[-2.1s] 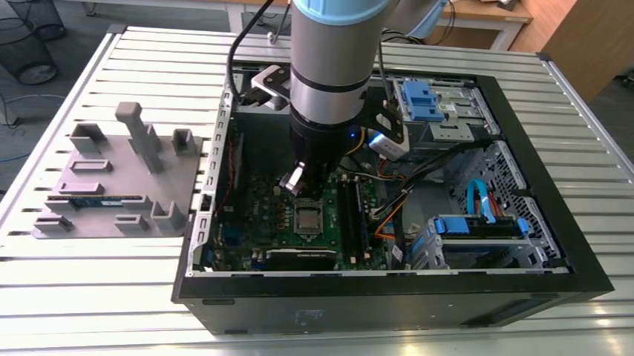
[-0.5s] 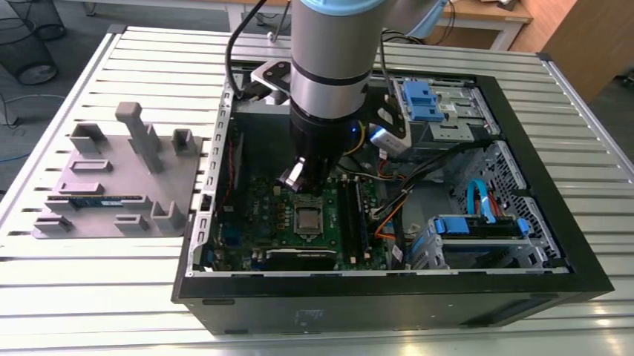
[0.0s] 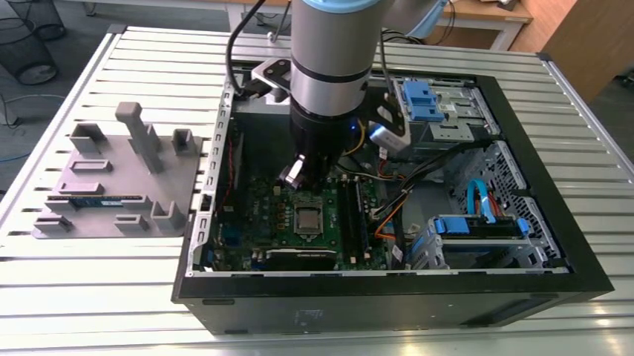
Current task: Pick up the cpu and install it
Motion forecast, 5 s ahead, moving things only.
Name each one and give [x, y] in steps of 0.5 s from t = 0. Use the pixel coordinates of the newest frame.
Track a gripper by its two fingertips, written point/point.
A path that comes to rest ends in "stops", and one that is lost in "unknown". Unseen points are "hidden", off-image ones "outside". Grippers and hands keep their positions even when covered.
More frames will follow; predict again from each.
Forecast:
gripper: [318, 193]/[318, 193] [319, 191]/[318, 191] [319, 189]/[319, 190] [321, 188]/[320, 188] [322, 187]/[322, 188] [322, 186]/[322, 186] [322, 184]/[322, 184] [323, 183]/[322, 184] [322, 183]/[322, 183] [323, 181]/[322, 181] [323, 178]/[322, 178]

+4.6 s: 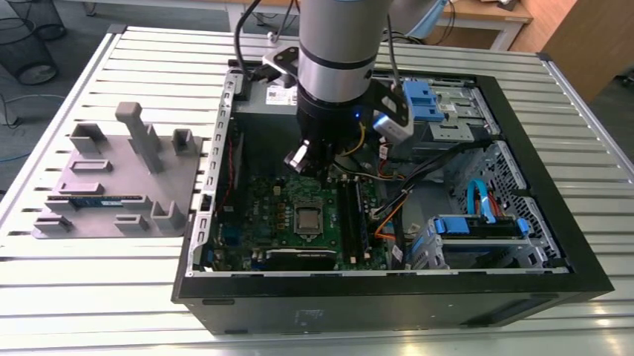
gripper: [323, 180]/[322, 180] [323, 177]/[322, 177] [323, 174]/[322, 174] [322, 170]/[322, 170] [322, 167]/[322, 167] stops

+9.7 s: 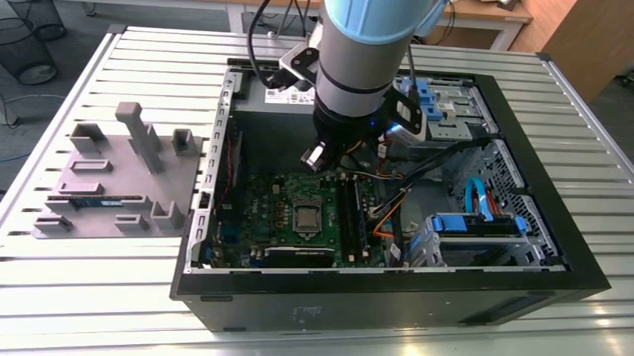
gripper: [334, 165]/[334, 166] [334, 167]/[334, 167] [334, 167]/[334, 168] [334, 168]/[334, 168] [334, 169]/[334, 169] [334, 172]/[334, 172] [334, 175]/[334, 175] [334, 178]/[334, 179] [334, 183]/[333, 183] [334, 189]/[333, 190] [334, 198]/[334, 198]

